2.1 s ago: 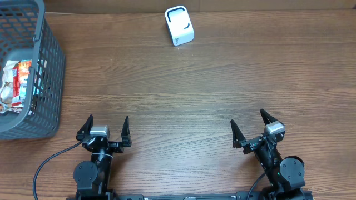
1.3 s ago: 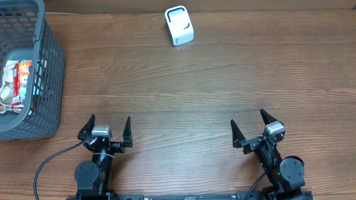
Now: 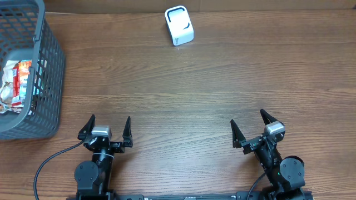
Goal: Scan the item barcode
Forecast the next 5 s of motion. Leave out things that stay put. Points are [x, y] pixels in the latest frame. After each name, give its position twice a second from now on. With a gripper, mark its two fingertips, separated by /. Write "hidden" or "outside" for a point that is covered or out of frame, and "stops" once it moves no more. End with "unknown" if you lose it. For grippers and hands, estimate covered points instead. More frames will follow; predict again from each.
robot's left gripper: [97, 114]/[128, 118] [97, 114]/[128, 118] [97, 114]/[127, 118] [97, 114]/[127, 118] [91, 119]/[123, 122] [79, 87]/[117, 92] [54, 39]/[93, 43] outside/[7, 53] outside/[18, 66] [10, 81]/[36, 75] [25, 80]/[50, 76]

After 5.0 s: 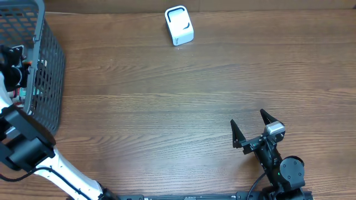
teal wipes packet: [29, 83] [29, 83] [29, 83] [28, 82] hidden [10, 28] [126, 48] [202, 77] [228, 97] stops
small orange tissue pack: [25, 71] [25, 71] [25, 71] [25, 71] hidden [3, 29] [118, 40] hidden hidden hidden hidden
robot's left gripper: [25, 80]/[50, 76] [27, 81]/[51, 78] [32, 82]/[46, 80] [26, 80]/[40, 78] outside [15, 40]/[37, 34] [120, 52]/[138, 50] [192, 80]/[207, 80] [220, 99]/[233, 100] [222, 98]/[235, 99] [214, 100]/[239, 102]

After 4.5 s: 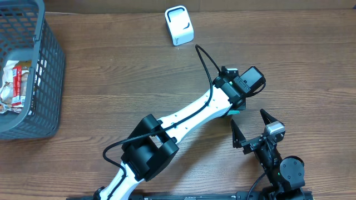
robot's left gripper: [222, 98]/[235, 99] [214, 100]/[239, 102] [216, 94]/[243, 97] [211, 94]/[239, 97] [220, 89]/[239, 93] [219, 92]/[235, 95] [219, 94]/[231, 96] [213, 91]/[232, 96] [222, 85]/[236, 89] [225, 91]/[235, 94] [224, 92]/[233, 95]

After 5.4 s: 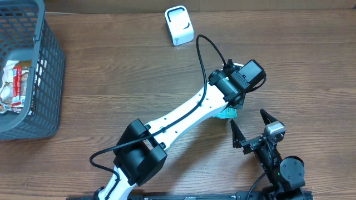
teal wipes packet: [225, 100] [225, 100] [225, 100] [225, 100] [225, 100] [225, 100] [225, 100] [224, 100] [218, 98] [191, 96] [175, 101]
robot's left gripper: [222, 93]/[232, 95] [225, 94]/[225, 94] [221, 91]/[221, 91] [196, 82]/[196, 82] [189, 88]/[189, 88] [192, 80]/[204, 81] [215, 89]/[241, 95] [218, 97]/[232, 100] [215, 94]/[228, 96] [182, 95]/[195, 97] [167, 104]/[178, 104]

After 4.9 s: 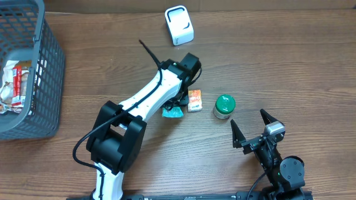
teal wipes packet: [174, 101] [181, 101] [190, 107] [190, 108] [188, 107] stops
small orange tissue pack: [195, 101] [195, 101] [207, 104] stops
robot's left gripper: [166, 101]/[178, 102] [175, 101]/[186, 102] [185, 106]/[196, 108] [183, 108]/[200, 110] [170, 93]/[191, 95] [127, 37]/[157, 43] [10, 26]/[48, 19] outside outside/[22, 78] [13, 96]/[41, 89] [26, 95]/[30, 94]

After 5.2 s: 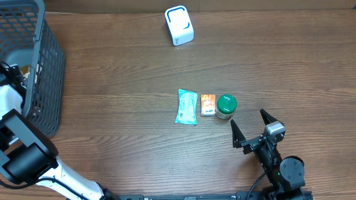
beige snack bag with red strip: [17, 90] hidden [81, 53] [130, 90] [148, 106] [147, 107] stops
robot's left gripper: [26, 93]/[27, 93] outside [88, 57]/[89, 57] [147, 105]/[148, 105] [147, 109]/[165, 109] [132, 88]/[157, 86] [81, 81]/[108, 72] [68, 85]/[94, 73] stops

